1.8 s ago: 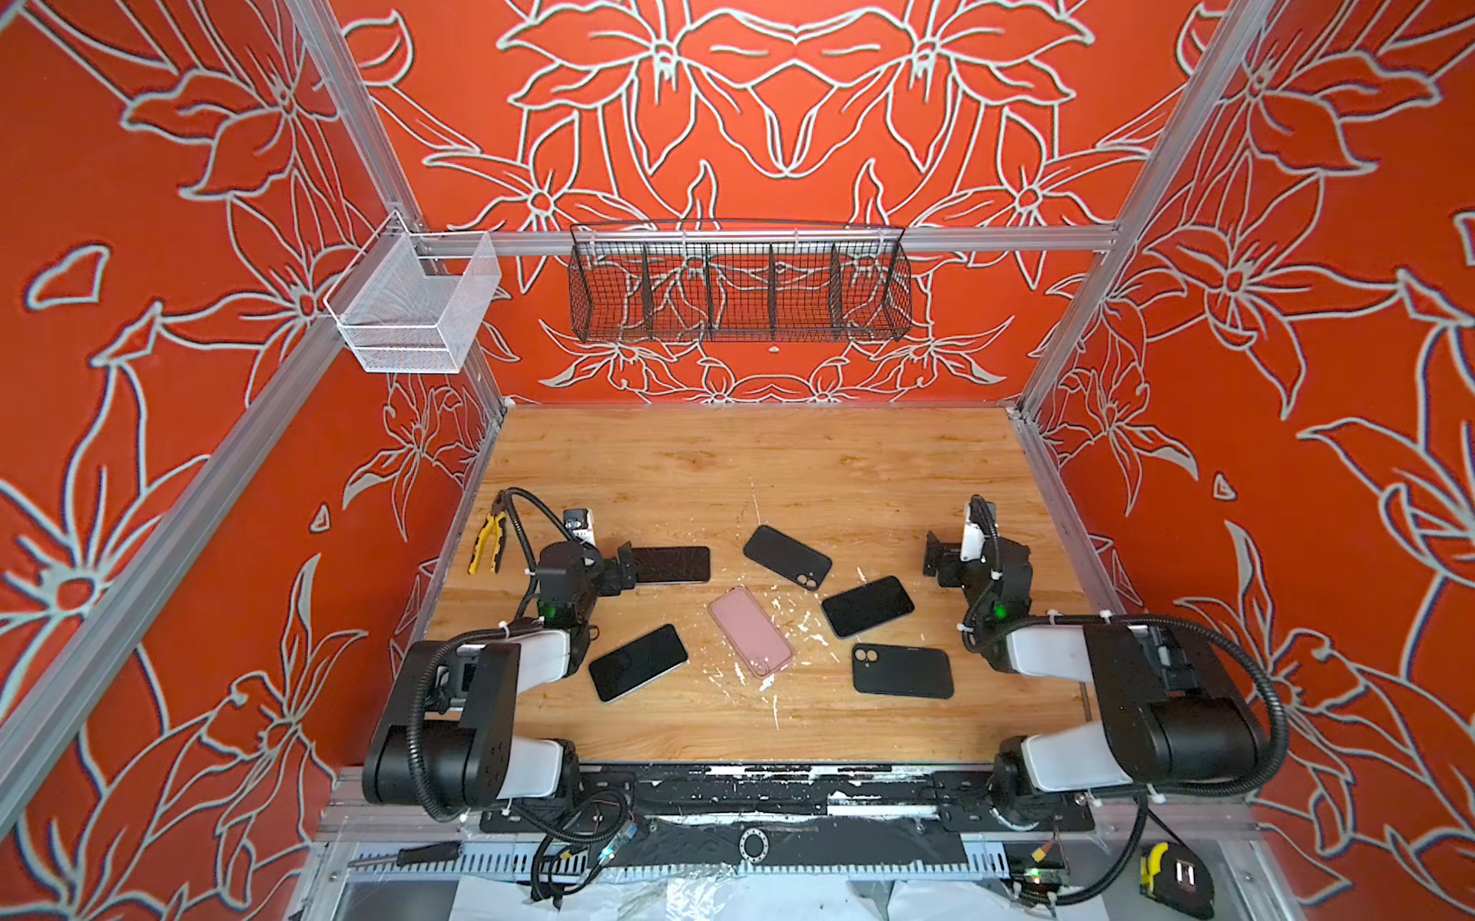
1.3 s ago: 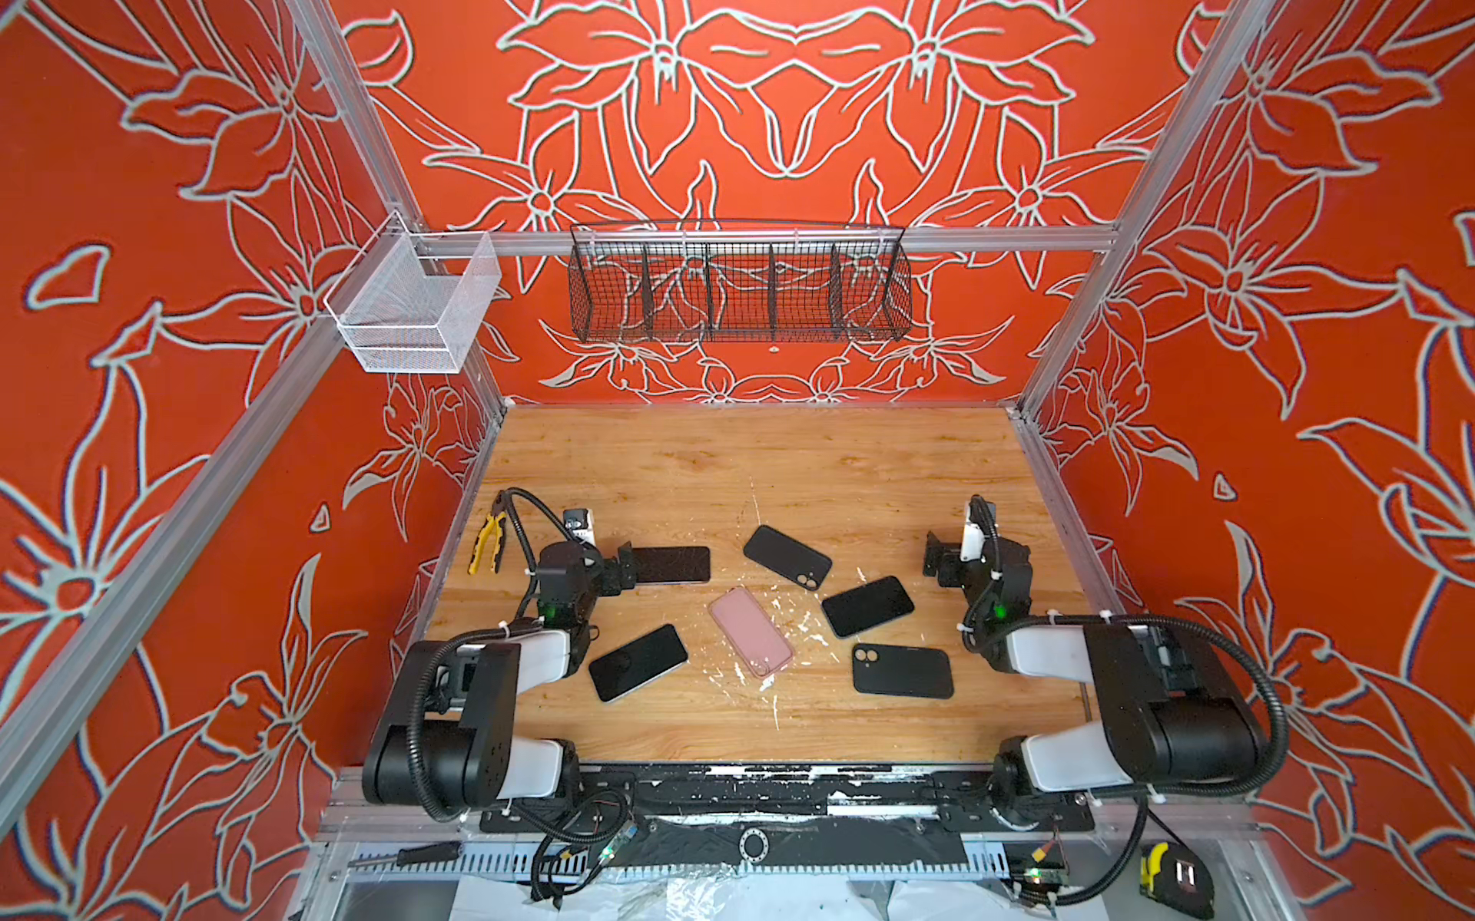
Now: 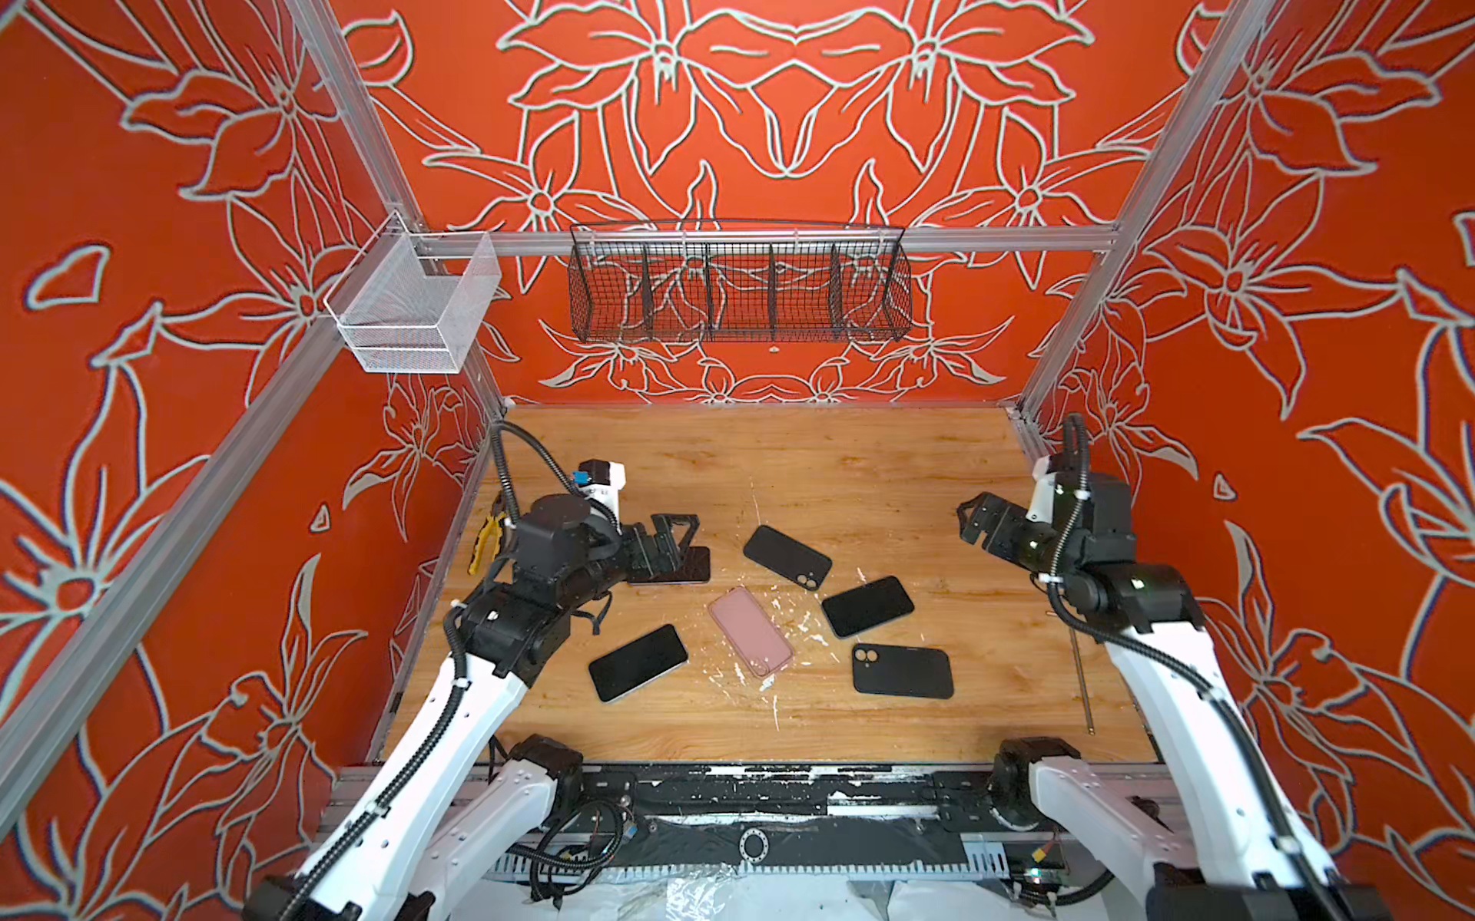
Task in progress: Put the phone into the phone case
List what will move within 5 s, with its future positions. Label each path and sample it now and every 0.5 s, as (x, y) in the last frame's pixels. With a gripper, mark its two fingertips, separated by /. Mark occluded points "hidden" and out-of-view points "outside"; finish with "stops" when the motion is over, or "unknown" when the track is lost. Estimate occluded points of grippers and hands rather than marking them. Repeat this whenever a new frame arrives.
black phone: (867, 606) (867, 606) (867, 606) (867, 606) (867, 606) (862, 606) (851, 608) (843, 606) (836, 600) (832, 595) (831, 573)
robot's left gripper: (649, 530)/(697, 521) (729, 589)/(777, 578) (783, 610)/(829, 596) (800, 614)/(845, 595) (815, 620)/(857, 599) (823, 617)/(863, 593) (815, 615)/(849, 587) (807, 610)/(836, 586) (810, 593)/(827, 580) stops
robot's right gripper: (963, 508)/(1019, 533) (924, 549)/(977, 569) (900, 567)/(948, 586) (884, 573)/(928, 595) (876, 580)/(918, 601) (870, 578)/(910, 599) (855, 593)/(891, 612) (854, 594)/(887, 614) stops

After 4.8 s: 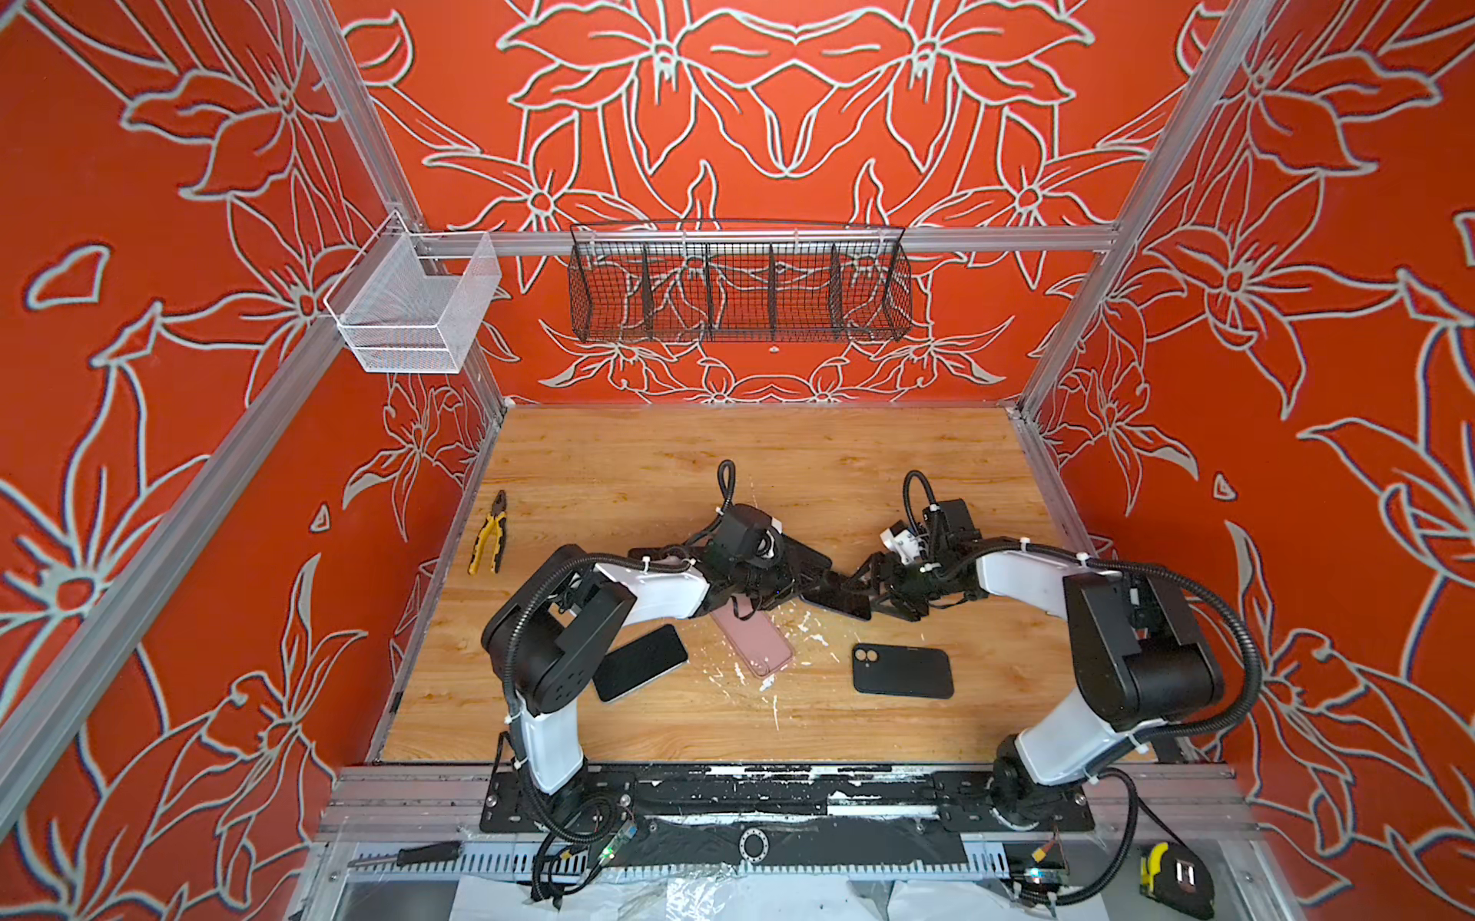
black phone: (832, 594) (830, 541) (800, 486) (807, 488) (817, 478) (824, 474) (827, 474) (834, 475) (844, 478) (871, 507) (894, 539)
robot's left gripper: (816, 586)/(818, 584) (812, 536)/(815, 534) (777, 482)/(780, 481) (778, 487)/(779, 484) (791, 477)/(792, 474) (798, 475)/(799, 472) (800, 478)/(801, 475) (803, 476)/(804, 472) (771, 484)/(787, 463) (719, 567)/(752, 546) (741, 571)/(768, 552)
robot's right gripper: (846, 589)/(871, 607) (865, 542)/(897, 560) (881, 517)/(902, 525) (867, 503)/(877, 515) (857, 458)/(856, 477) (847, 459)/(845, 472) (837, 467)/(836, 476) (837, 466)/(837, 469) (847, 469)/(847, 471) (879, 499)/(881, 501) (902, 531)/(905, 533)

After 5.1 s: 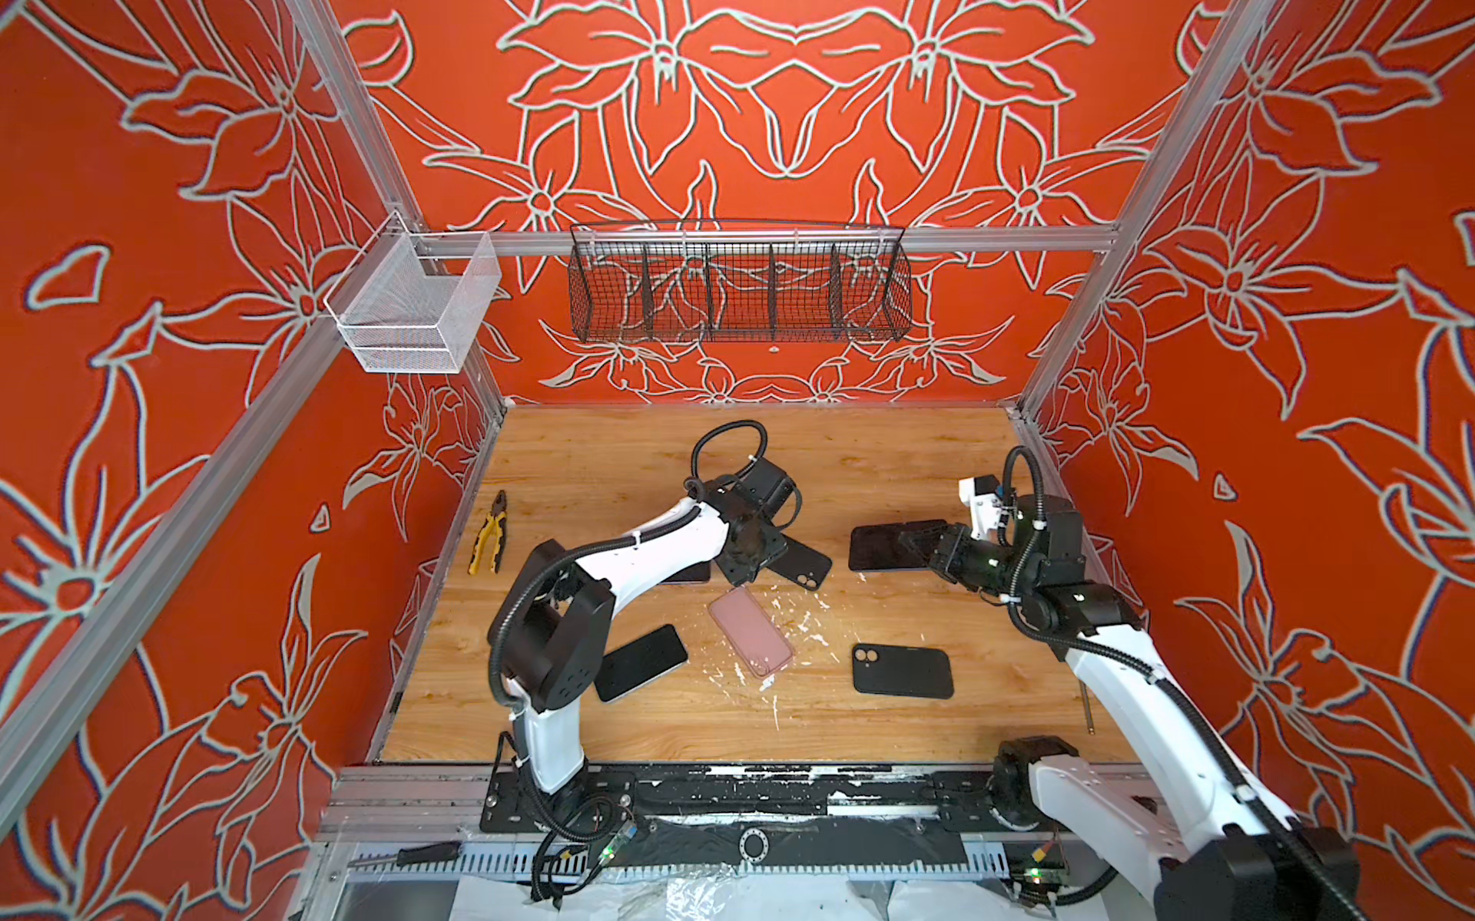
black phone case: (786, 555) (786, 555) (786, 555) (788, 561) (802, 506) (798, 533) (785, 549) stops
robot's left gripper: (746, 570)/(772, 551) (758, 571)/(777, 555) (755, 569)/(769, 557) (754, 557)/(755, 556) (793, 465)/(794, 465) (802, 502)/(803, 503) (800, 520)/(801, 521) (762, 478)/(787, 499) (739, 557)/(769, 548) (747, 571)/(767, 559) (740, 560)/(755, 552)

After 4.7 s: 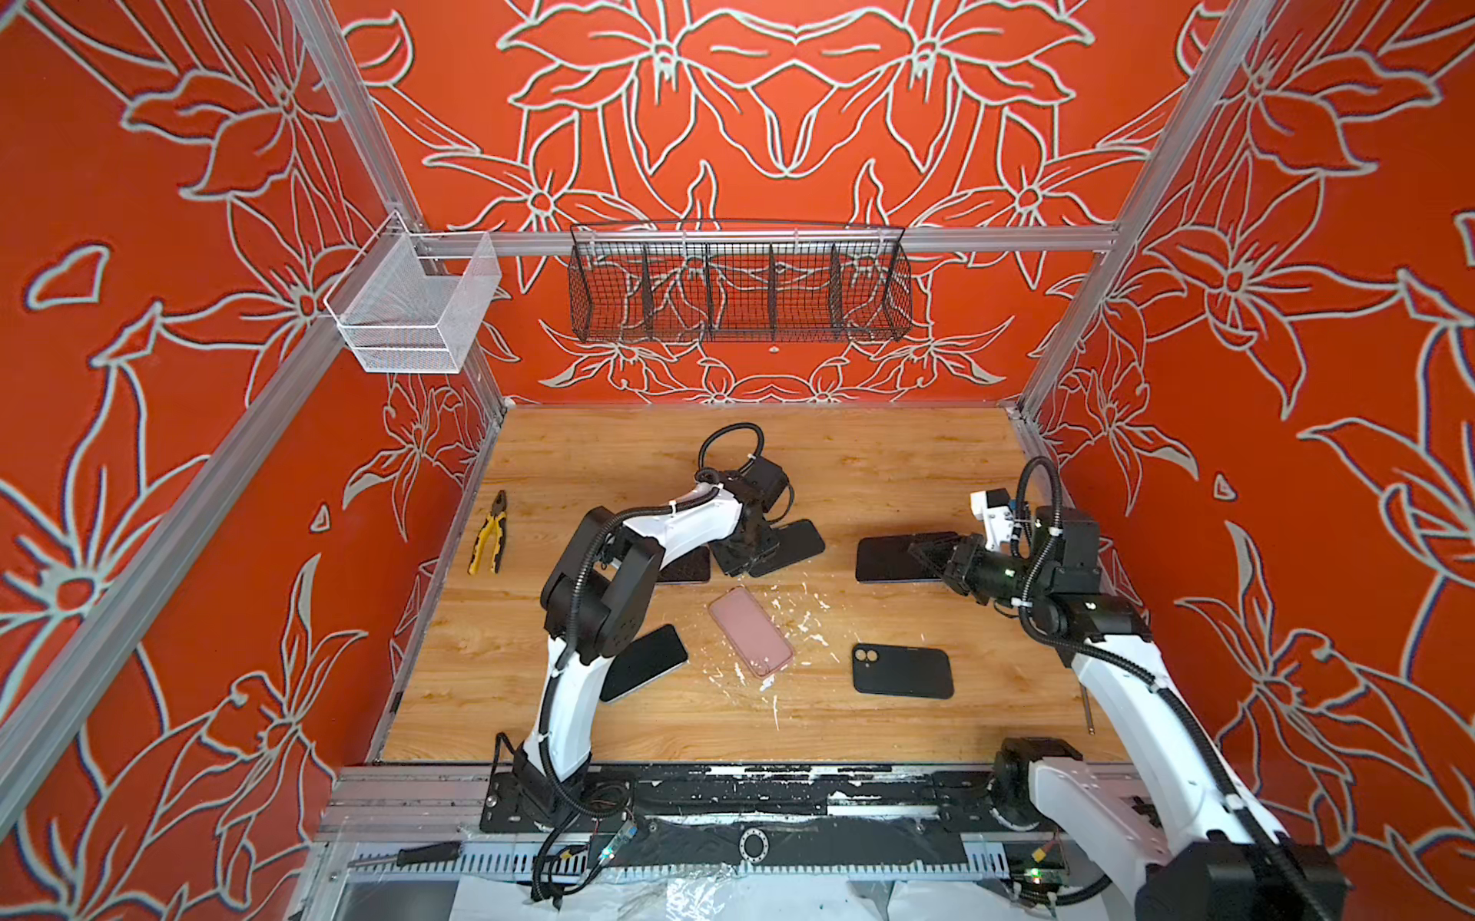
black phone: (906, 555) (906, 557) (906, 556) (904, 556) (903, 556) (903, 555) (889, 560) (874, 556) (851, 550) (804, 537) (790, 541)
robot's left gripper: (740, 567)/(759, 556) (741, 557)/(751, 553) (746, 543)/(747, 543) (740, 556)/(752, 554) (742, 561)/(752, 558) (745, 557)/(746, 557) (742, 548)/(743, 548) (738, 551)/(740, 552) (712, 536)/(743, 531) (712, 532)/(755, 511) (728, 542)/(765, 516)
robot's right gripper: (913, 548)/(915, 551) (912, 549)/(914, 552) (911, 547)/(913, 550) (907, 549)/(909, 551) (908, 548)/(910, 550) (908, 548)/(910, 550) (896, 550)/(899, 552) (877, 550)/(880, 551) (854, 542)/(857, 544) (809, 527)/(811, 529) (794, 536)/(797, 538)

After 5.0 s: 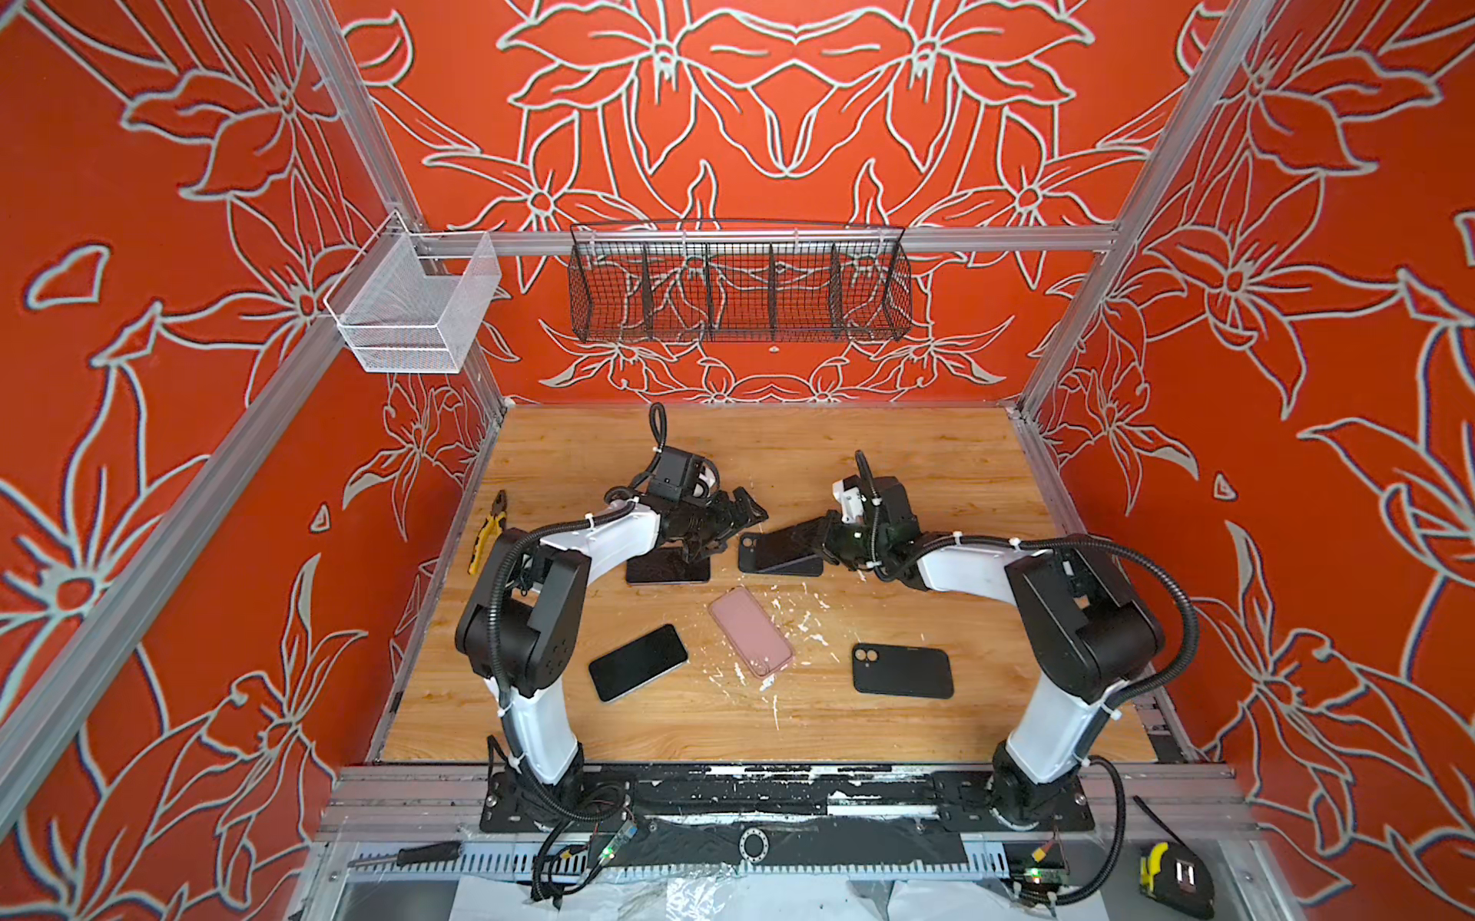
robot's right gripper: (794, 536)/(797, 538) (785, 535)/(788, 537) (780, 538)/(782, 540) (775, 540)/(778, 541) (775, 541)/(777, 542) (777, 545)/(785, 550) (777, 547)/(793, 556) (783, 553)/(807, 558) (785, 559)/(808, 561) (784, 559)/(817, 559) (784, 561)/(820, 558)

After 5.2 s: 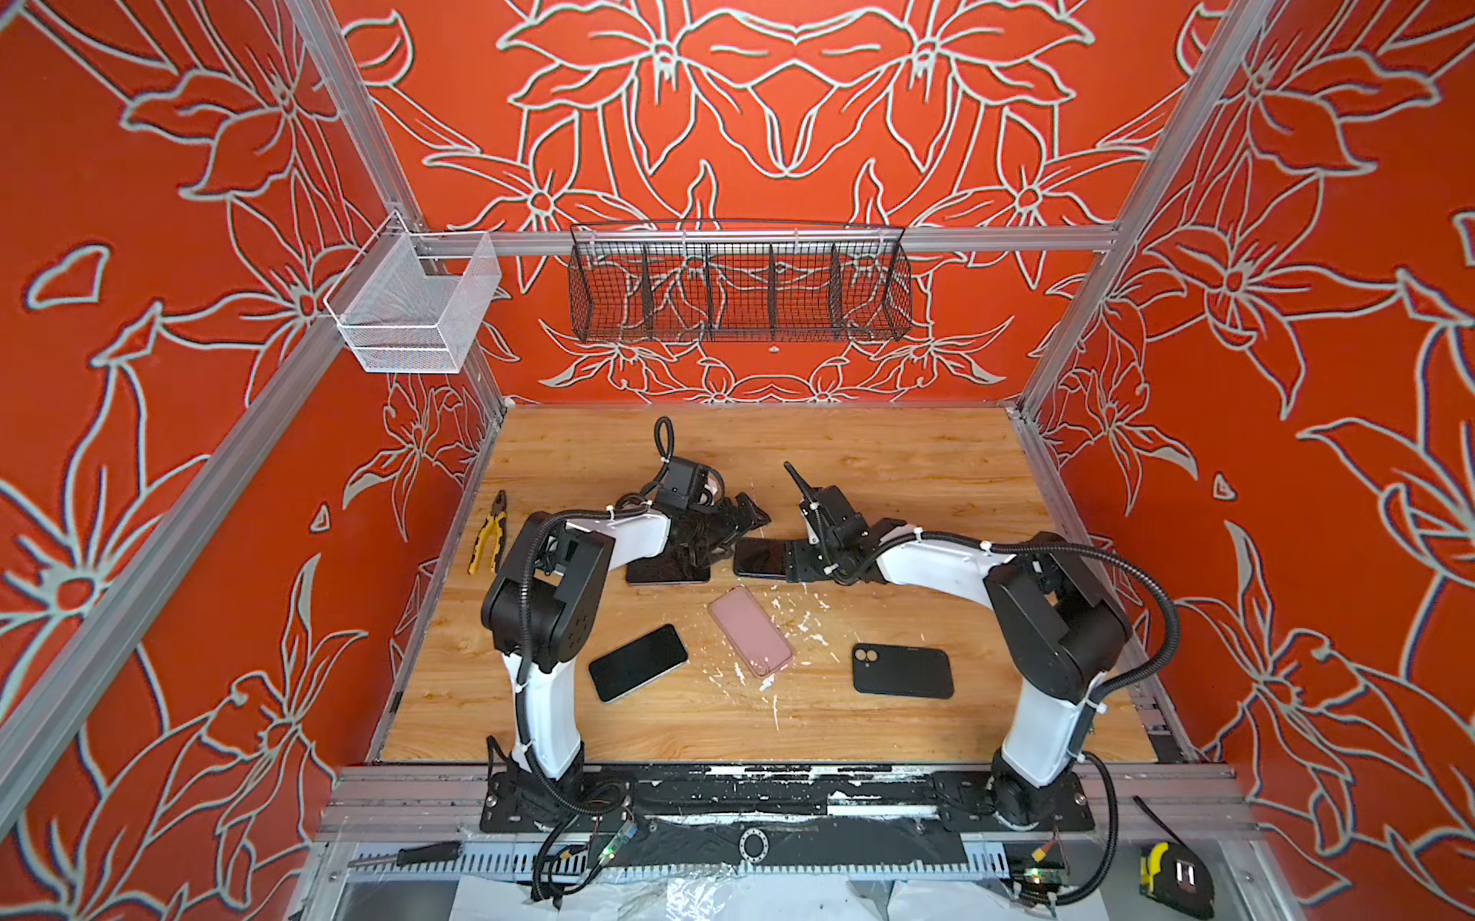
robot's left gripper: (734, 549)/(768, 521) (735, 550)/(769, 521) (736, 550)/(769, 521) (735, 551)/(769, 523) (735, 554)/(770, 526) (736, 554)/(771, 526) (737, 551)/(772, 523) (760, 545)/(786, 522) stops

